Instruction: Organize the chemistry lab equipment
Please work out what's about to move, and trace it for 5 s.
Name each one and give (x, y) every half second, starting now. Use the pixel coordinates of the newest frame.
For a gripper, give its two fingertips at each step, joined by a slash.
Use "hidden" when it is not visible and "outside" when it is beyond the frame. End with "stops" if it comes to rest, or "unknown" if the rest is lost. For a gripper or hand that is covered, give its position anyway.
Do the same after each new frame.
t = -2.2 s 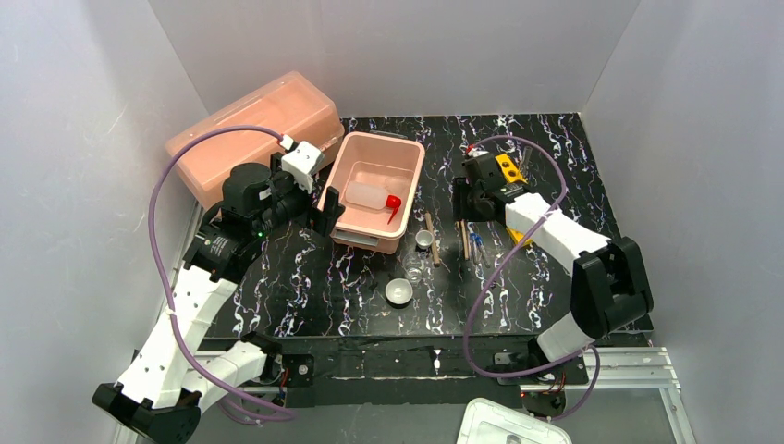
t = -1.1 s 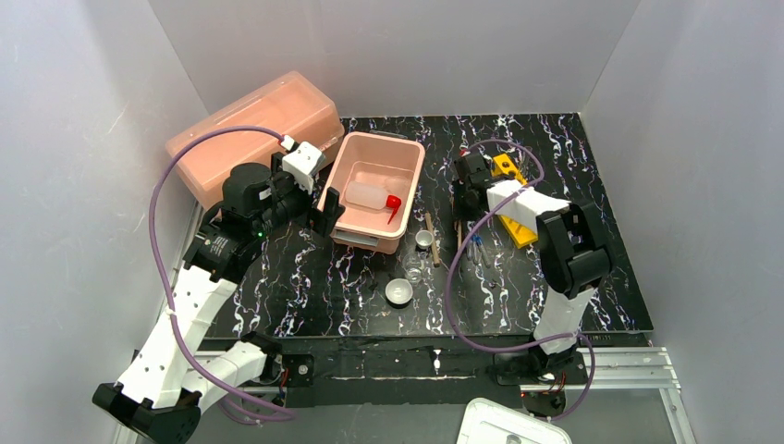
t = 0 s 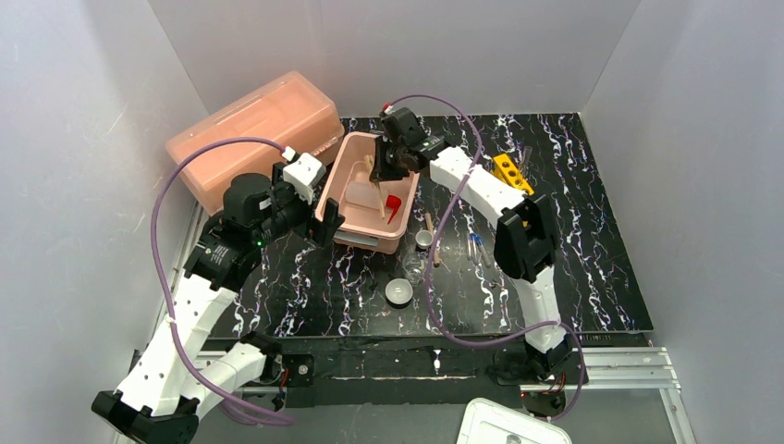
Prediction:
wooden test tube clamp: (376, 188) (368, 199) (355, 207) stops
clear glass test tube: (469, 247) (469, 247) (469, 247) (469, 247) (469, 247) (469, 247) (469, 247) (447, 236) (409, 218) (401, 225) (397, 229)
robot's left gripper: (314, 192)/(345, 217) (316, 193)/(346, 219) (323, 201)/(348, 232) (331, 203)/(352, 238) (330, 203)/(352, 239) (329, 203)/(351, 239) (330, 203)/(351, 239) (337, 205)/(353, 245) (370, 208)/(366, 246) (397, 217)/(389, 236) (395, 216)/(394, 219)
robot's right gripper: (373, 177)/(377, 177) (365, 165)/(386, 164) (446, 210)/(463, 210) (454, 250)/(469, 250) (459, 246)/(474, 247) (460, 250)/(474, 250) (462, 250)/(467, 251) (456, 246)/(460, 246) (415, 229)/(418, 229) (402, 236)/(404, 237) (396, 229)/(399, 230)

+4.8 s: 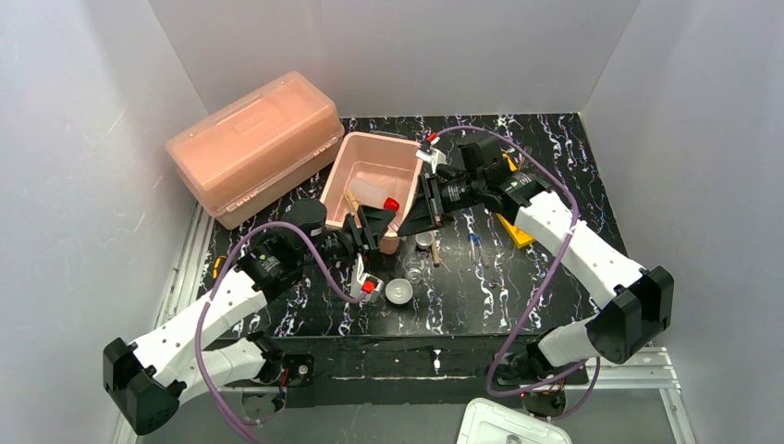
clear glass test tube: (397, 228) (397, 231) (391, 202) (399, 195) (401, 190) (398, 188) (395, 189) (412, 185) hidden hidden hidden
robot's left gripper: (396, 217)/(392, 227) (393, 217)/(393, 218) (390, 199)/(391, 201) (404, 198)/(404, 200) (401, 199)/(402, 201) (398, 196)/(399, 198) (395, 196)/(398, 199) (378, 181)/(404, 213) (340, 192)/(367, 214) (342, 198)/(366, 220) (344, 197)/(368, 219)
robot's right gripper: (398, 232)/(400, 233) (395, 228)/(398, 229) (412, 204)/(428, 197) (413, 195)/(429, 183) (398, 188)/(411, 177) (392, 185)/(398, 180) (391, 182)/(394, 179) (430, 190)/(435, 188) (514, 204)/(519, 205) (521, 193)/(526, 194) (524, 191)/(529, 192)

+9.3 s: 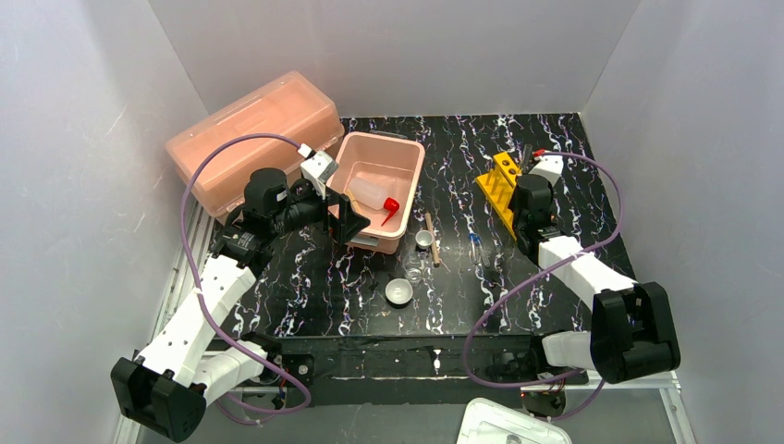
blue-capped tube: (474, 248) (474, 248) (474, 248) (474, 248) (474, 248) (474, 248) (474, 248) (465, 250) (440, 204) (401, 171) (380, 180)
robot's right gripper: (525, 189)/(530, 191) (523, 192)/(528, 193) (517, 195)/(535, 201) (503, 190)/(521, 195) (464, 239)/(479, 240) (465, 248)/(476, 248) (468, 247)/(478, 248) (468, 250)/(472, 250) (445, 196)/(449, 196) (392, 166)/(396, 165) (377, 172)/(389, 171)

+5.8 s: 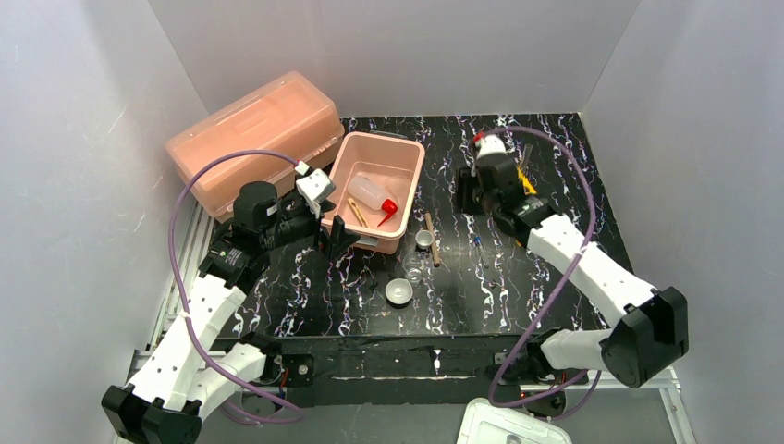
blue-capped tube: (481, 253) (481, 253) (481, 253) (481, 253) (476, 252) (456, 252) (445, 255) stops
robot's right gripper: (452, 199)/(471, 198) (460, 248)/(483, 249) (460, 251)/(482, 251) (469, 250)/(490, 251) (474, 248)/(479, 248) (471, 231)/(471, 231) (449, 239)/(462, 239) (441, 245)/(453, 245) (448, 244)/(460, 244) stops

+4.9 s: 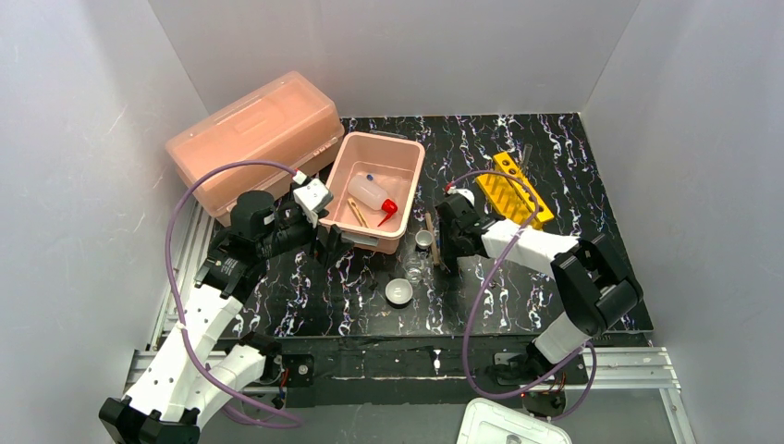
blue-capped tube: (445, 255) (445, 255) (445, 255) (444, 255) (443, 255) (432, 168) (392, 165) (403, 195) (408, 199) stops
robot's right gripper: (444, 250)/(457, 250) (445, 244)/(457, 244) (449, 249)/(461, 248) (450, 252)/(461, 251) (453, 249)/(455, 249) (432, 175)/(435, 175) (392, 175)/(395, 174) (387, 161)/(404, 159) (435, 205)/(452, 203) (431, 229)/(448, 228) (426, 221)/(442, 220)

